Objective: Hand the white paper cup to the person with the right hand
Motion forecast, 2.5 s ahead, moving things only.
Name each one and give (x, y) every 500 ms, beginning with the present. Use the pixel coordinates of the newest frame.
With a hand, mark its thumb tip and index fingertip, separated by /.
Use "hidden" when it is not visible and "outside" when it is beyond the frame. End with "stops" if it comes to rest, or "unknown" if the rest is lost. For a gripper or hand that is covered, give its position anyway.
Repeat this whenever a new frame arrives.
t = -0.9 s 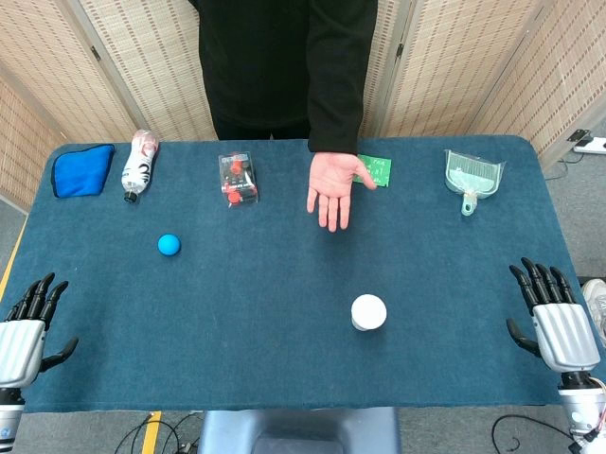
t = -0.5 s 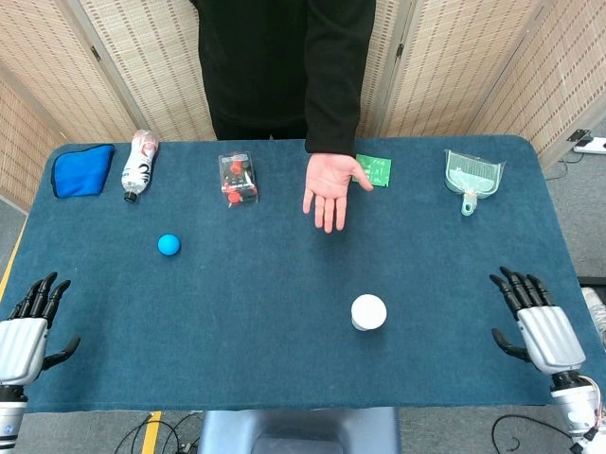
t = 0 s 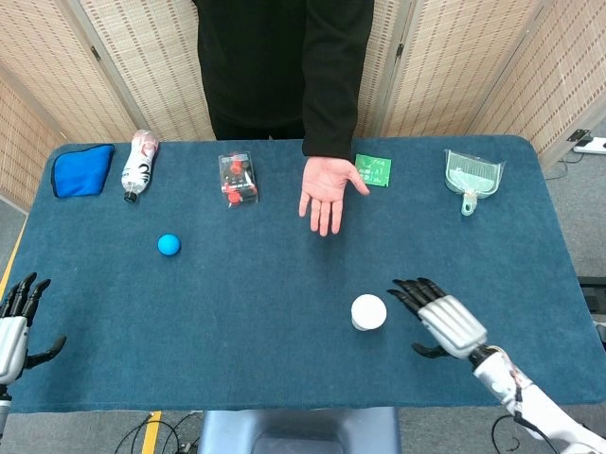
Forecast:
white paper cup: (368, 312) (367, 316) (358, 308) (332, 261) (310, 203) (318, 219)
left robot hand: (65, 337)/(50, 280) (62, 337)/(46, 279) (60, 337)/(43, 279) (57, 335)/(39, 278) (44, 333)/(24, 275) (44, 333)/(22, 276)
right robot hand: (413, 345)/(387, 290) (382, 333)/(364, 299) (356, 316)/(344, 295) (330, 269)/(320, 247) (306, 218)/(296, 190) (310, 239)/(285, 177)
person's hand: (367, 194)/(335, 233) (364, 199)/(332, 237) (362, 204)/(330, 243) (364, 212)/(331, 249) (352, 219)/(318, 255) (345, 218)/(320, 242)

